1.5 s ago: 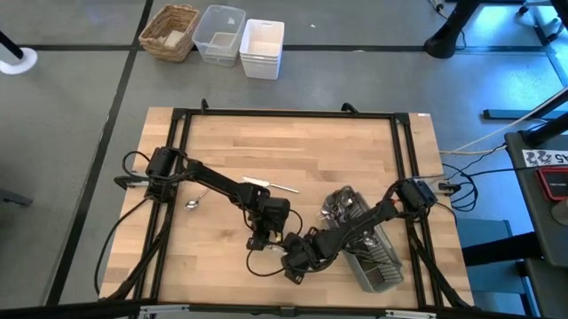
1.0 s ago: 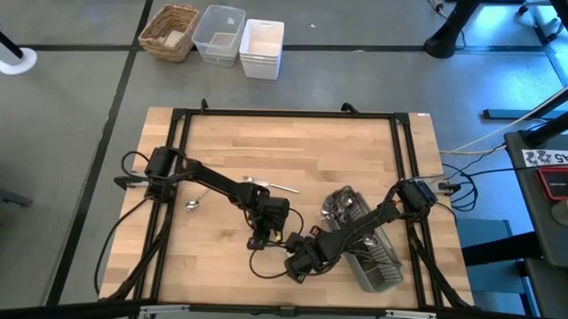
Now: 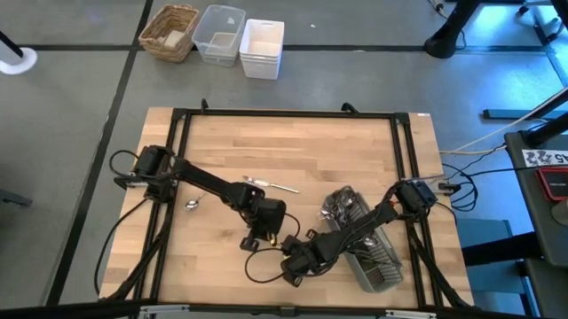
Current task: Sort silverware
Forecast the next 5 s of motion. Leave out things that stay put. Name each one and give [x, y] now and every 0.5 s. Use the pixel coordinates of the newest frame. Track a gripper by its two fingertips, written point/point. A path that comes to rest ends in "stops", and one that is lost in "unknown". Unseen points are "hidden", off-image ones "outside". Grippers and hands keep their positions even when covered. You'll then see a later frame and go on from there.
silver table knife: [278, 247] [276, 238] [274, 230] [272, 221] [308, 208] [329, 197] [329, 194] [329, 197] [329, 200] [334, 201] [339, 203]
robot's left gripper: [266, 241]/[266, 241] [252, 232]/[251, 232] [217, 190]/[217, 191] [225, 190]/[225, 191] [282, 181]/[278, 193] [313, 181]/[309, 195] [314, 189]/[311, 204] [313, 185]/[310, 200] [314, 194]/[314, 195] [315, 190]/[315, 191] [323, 190]/[323, 190]
robot's right gripper: [298, 260]/[298, 259] [283, 262]/[283, 262] [289, 253]/[290, 252] [298, 240]/[299, 238] [343, 202]/[343, 201] [354, 206]/[355, 205] [353, 202]/[354, 200] [350, 207]/[350, 206] [348, 209]/[348, 207] [349, 215]/[350, 204] [372, 220]/[370, 208]

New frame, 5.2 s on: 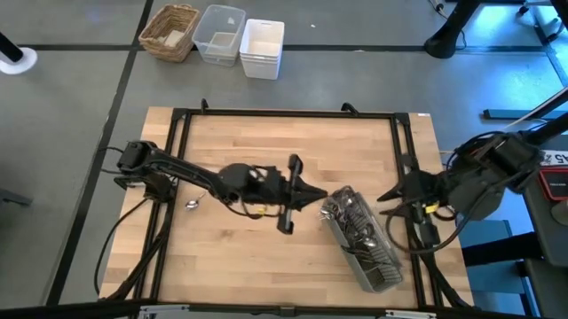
silver table knife: [341, 204] [360, 239] [364, 251] stops
robot's left gripper: [326, 192]/[326, 192] [372, 232]/[372, 232] [370, 244]/[370, 245] [361, 222]/[360, 231] [287, 183]/[286, 190] [257, 185]/[257, 190] [241, 173]/[241, 177] [247, 163]/[246, 167] [248, 164]/[247, 168] stops
robot's right gripper: [379, 215]/[377, 203] [387, 187]/[386, 176] [388, 187]/[387, 176] [383, 186]/[383, 174] [351, 162]/[354, 152] [311, 152]/[312, 143] [291, 169]/[293, 161] [284, 189]/[285, 182] [281, 188]/[282, 181] [282, 190]/[283, 184] [283, 189]/[284, 187]

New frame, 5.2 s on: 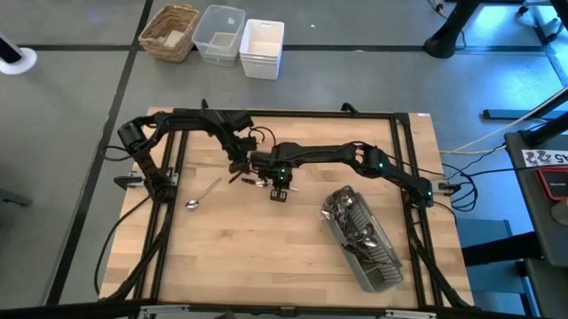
robot's left gripper: [249, 170]/[249, 174] [253, 174]/[253, 179] [257, 180]/[255, 184] [252, 185]/[251, 190] [249, 184]/[249, 187] [245, 177]/[245, 180] [246, 176]/[245, 179] [251, 174]/[251, 177] [253, 178]/[252, 181] [259, 176]/[258, 180] [259, 180]/[259, 183]
robot's right gripper: [283, 189]/[284, 188] [283, 189]/[283, 189] [281, 189]/[281, 189] [282, 189]/[282, 189] [284, 192]/[284, 192] [281, 187]/[281, 187] [292, 187]/[292, 187] [286, 185]/[286, 185] [289, 188]/[289, 187] [290, 187]/[293, 178] [292, 189]/[294, 182]

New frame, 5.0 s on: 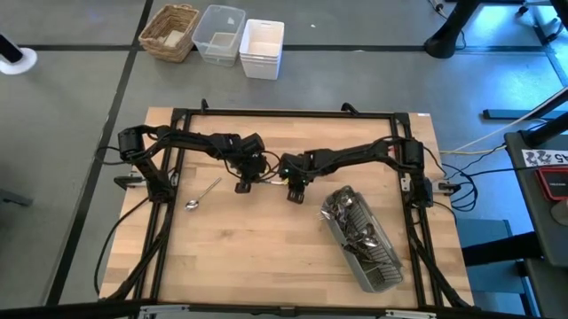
robot's right gripper: [292, 189]/[294, 182] [293, 188]/[293, 188] [293, 189]/[293, 189] [292, 193]/[292, 193] [290, 193]/[291, 192] [288, 197]/[290, 190] [288, 191]/[290, 185] [289, 191]/[290, 190] [289, 192]/[290, 191] [289, 188]/[291, 185] [298, 169]/[299, 165]

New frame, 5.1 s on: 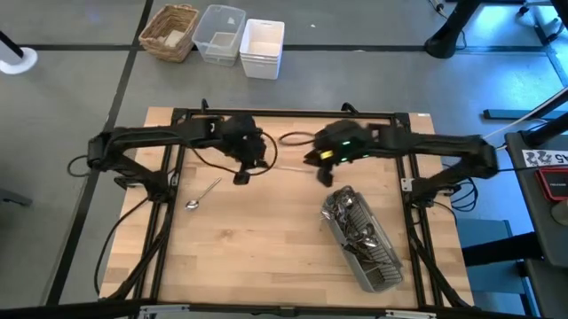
silver table knife: [288, 168] [322, 186] [359, 226] [359, 236] [359, 245] [360, 251] stops
robot's left gripper: [266, 171]/[266, 171] [305, 170]/[305, 170] [353, 202]/[353, 202] [361, 217]/[361, 217] [358, 232]/[357, 230] [362, 190]/[360, 192] [258, 176]/[258, 178] [216, 198]/[216, 198] [197, 207]/[198, 207] [202, 197]/[203, 197] [210, 176]/[211, 176]
robot's right gripper: [302, 164]/[303, 159] [342, 137]/[343, 133] [359, 137]/[359, 133] [353, 144]/[352, 139] [353, 144]/[352, 139] [353, 145]/[353, 140] [353, 151]/[353, 146] [348, 152]/[348, 147] stops

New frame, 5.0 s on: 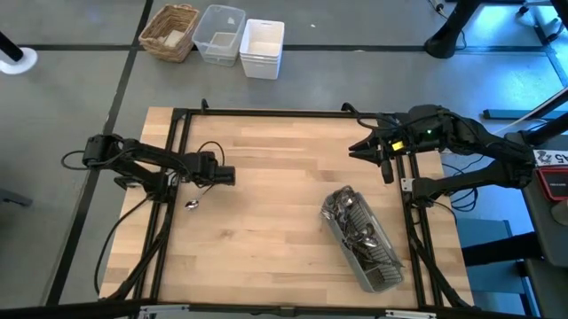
silver spoon: [202, 194] [202, 194] [204, 196] [206, 201] hidden hidden [205, 206] stops
robot's left gripper: [210, 176]/[211, 176] [217, 179]/[218, 179] [228, 190]/[229, 191] [226, 219]/[227, 219] [220, 220]/[221, 220] [211, 212]/[212, 212] [210, 207]/[210, 207] [199, 215]/[200, 214] [199, 214]/[200, 213] [202, 210]/[203, 210] [202, 206]/[203, 206]
robot's right gripper: [349, 154]/[349, 149] [349, 154]/[349, 149] [349, 154]/[349, 149] [350, 155]/[350, 150] [350, 155]/[350, 150] [350, 147]/[350, 142] [350, 147]/[350, 142] [350, 147]/[350, 142] [358, 145]/[358, 140] [377, 152]/[377, 147] [374, 161]/[374, 157]

